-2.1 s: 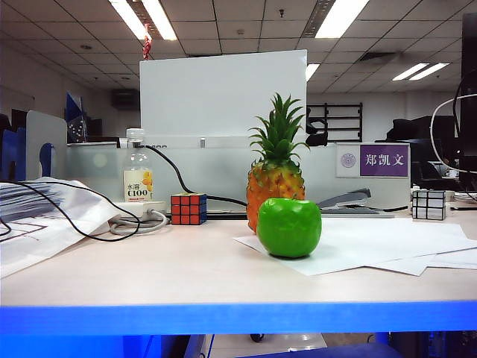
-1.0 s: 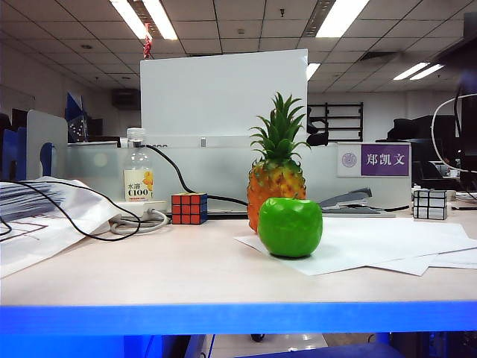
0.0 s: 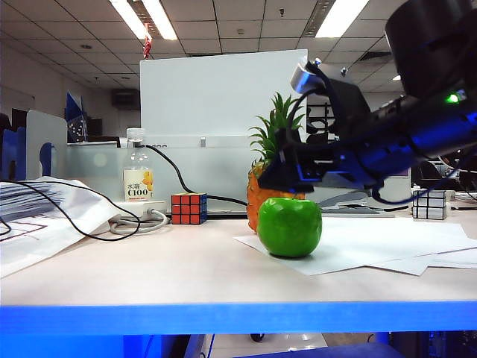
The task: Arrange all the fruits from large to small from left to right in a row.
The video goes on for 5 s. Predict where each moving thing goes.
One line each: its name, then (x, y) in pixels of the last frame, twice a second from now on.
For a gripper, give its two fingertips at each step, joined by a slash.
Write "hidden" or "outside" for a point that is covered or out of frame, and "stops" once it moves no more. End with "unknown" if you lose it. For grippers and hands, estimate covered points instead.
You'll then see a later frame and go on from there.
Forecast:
green apple: (289, 227) (288, 228) (284, 228) (282, 227) (266, 227) (265, 233) (292, 244) stops
robot's right gripper: (262, 182)/(310, 182) (262, 193)/(310, 189) (261, 223)/(309, 216) (261, 224)/(309, 217) (254, 224)/(292, 220) (241, 200)/(284, 200) (274, 237)/(318, 225) (268, 241)/(327, 225) (266, 209)/(320, 199) (268, 141)/(322, 134) (277, 143)/(322, 135)

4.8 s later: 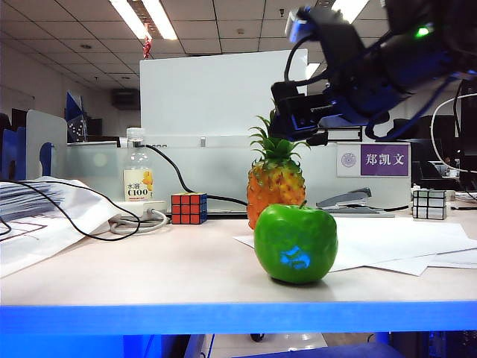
brown kiwi: hidden hidden hidden hidden hidden (284, 181) (358, 181) (442, 196) (434, 249) (443, 241) (448, 238)
robot's right gripper: (272, 130)/(321, 123) (268, 173)/(310, 164) (270, 204)/(311, 193) (267, 237)/(309, 225) (268, 233)/(301, 223) (273, 222)/(296, 216) (364, 121)/(392, 110) (425, 203)/(455, 190) (423, 256)/(451, 240) (437, 240)/(467, 224) (436, 240)/(466, 225)

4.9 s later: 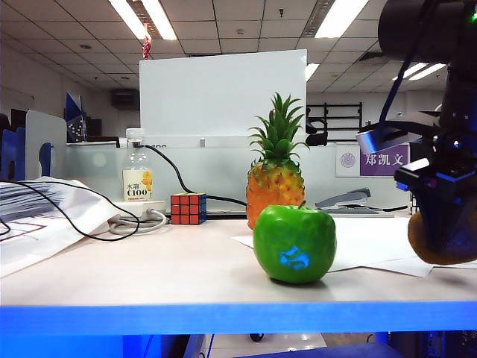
brown kiwi: (448, 236) (448, 245) (450, 252) (456, 253) stops
pineapple: (277, 173) (277, 173) (277, 173) (277, 173) (277, 173) (275, 173) (276, 173) (281, 174) (261, 172) (216, 158) (163, 162)
robot's right gripper: (438, 241)/(467, 225) (437, 246)/(467, 230) (430, 258)/(472, 237) (384, 232)/(440, 213) (265, 110)/(309, 109) (256, 108)/(298, 101) (262, 119)/(303, 111) (278, 123)/(289, 121) (273, 120)/(278, 119) (215, 86)/(219, 88) (121, 83)/(126, 85)

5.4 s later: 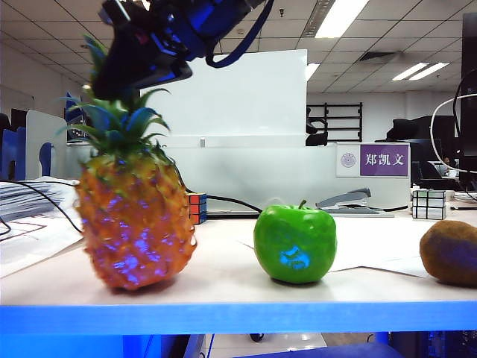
pineapple: (130, 179) (139, 175) (126, 174) (119, 178) (125, 179) stops
robot's right gripper: (99, 82)/(105, 83) (102, 79)/(109, 80) (90, 73)/(97, 74) (77, 64)/(105, 72) (82, 2)/(130, 15) outside outside outside outside outside outside

